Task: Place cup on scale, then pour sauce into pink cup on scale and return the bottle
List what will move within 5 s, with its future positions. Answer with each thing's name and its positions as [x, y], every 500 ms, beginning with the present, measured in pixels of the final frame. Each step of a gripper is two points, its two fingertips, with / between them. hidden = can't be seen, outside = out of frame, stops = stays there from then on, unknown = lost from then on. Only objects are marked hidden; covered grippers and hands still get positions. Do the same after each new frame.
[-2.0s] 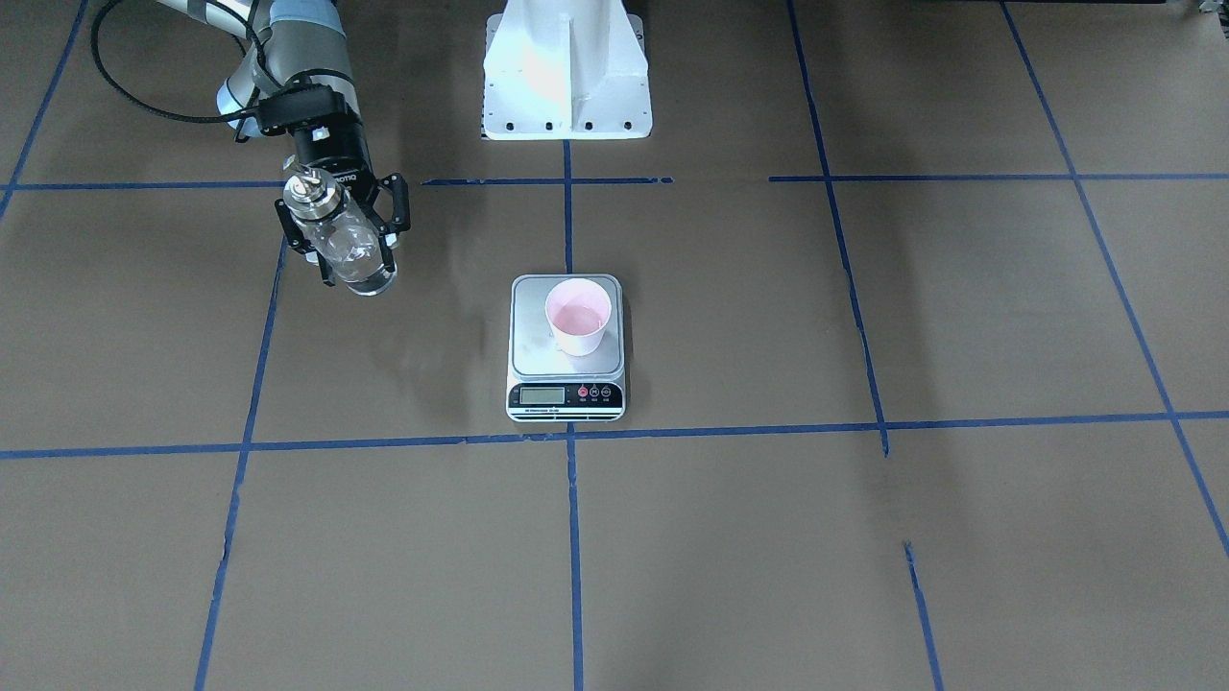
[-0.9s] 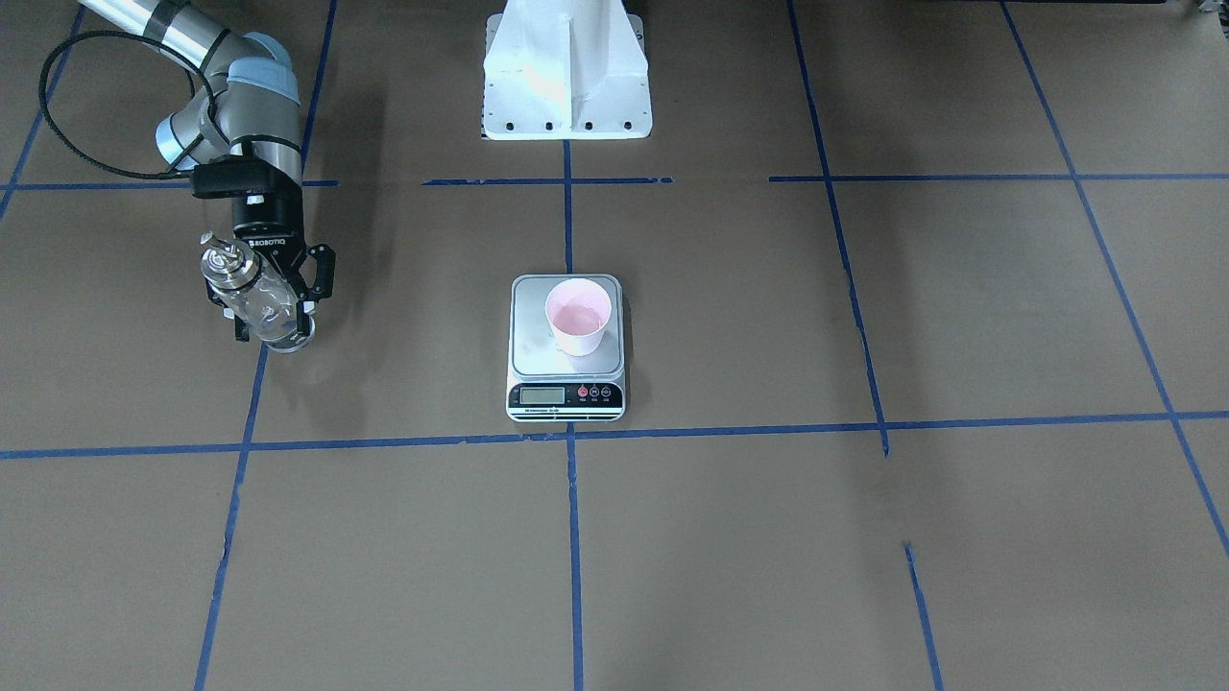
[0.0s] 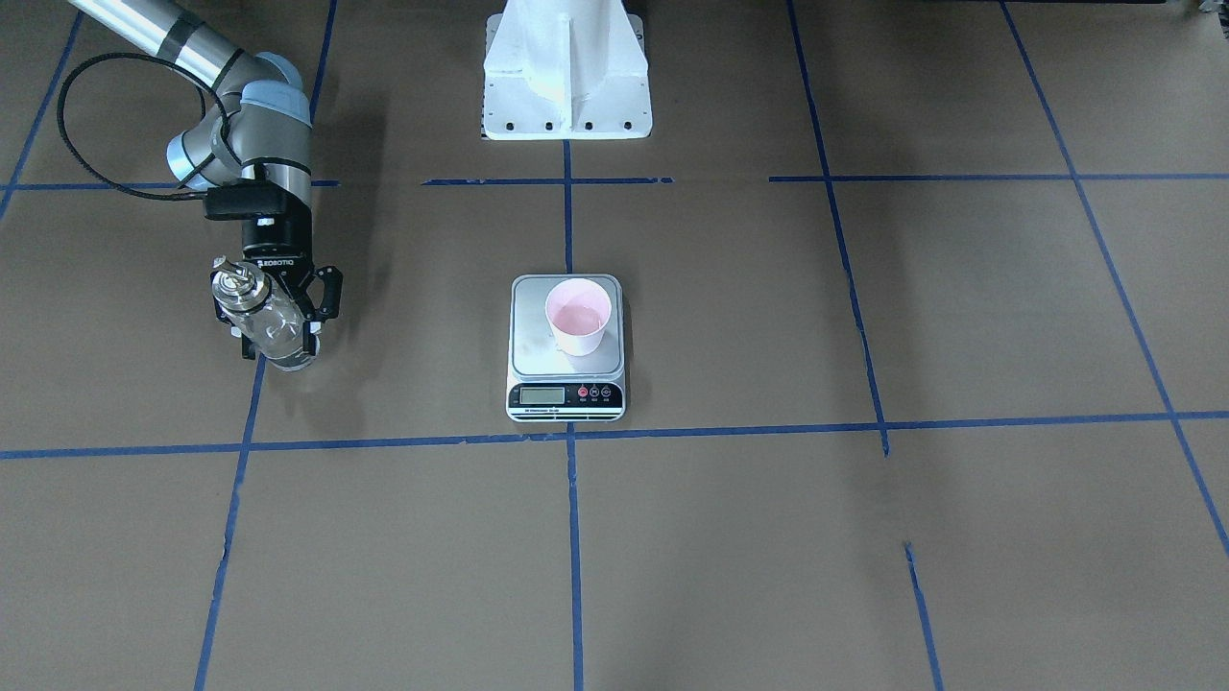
black two-finger gripper: [248, 357]/[311, 351] [246, 359]/[309, 353] [243, 361]/[306, 356] [239, 364]/[302, 360] [240, 365]/[302, 362] [241, 364]/[304, 362] [237, 359]/[311, 356] [233, 353]/[318, 349] [240, 340]/[326, 334] [238, 305]/[321, 300] [237, 271]/[316, 265]

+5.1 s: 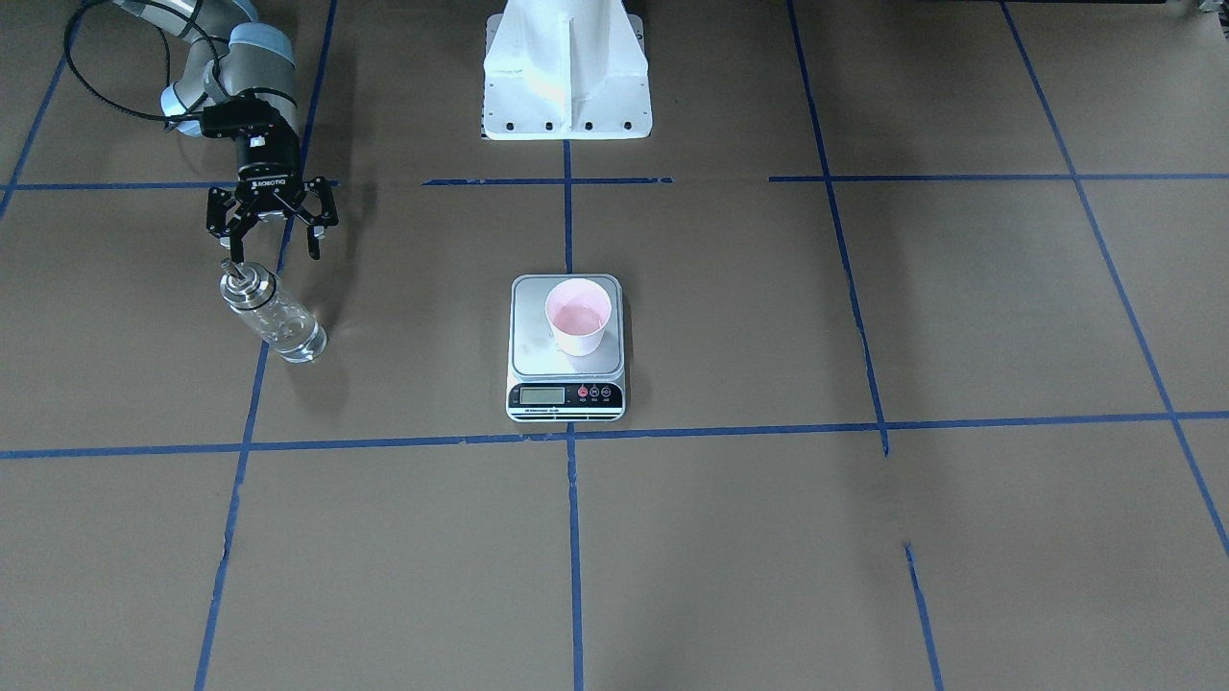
black two-finger gripper: [236, 261]/[315, 255] [177, 258]/[256, 244] [107, 303]/[192, 286] outside outside outside outside outside outside outside outside

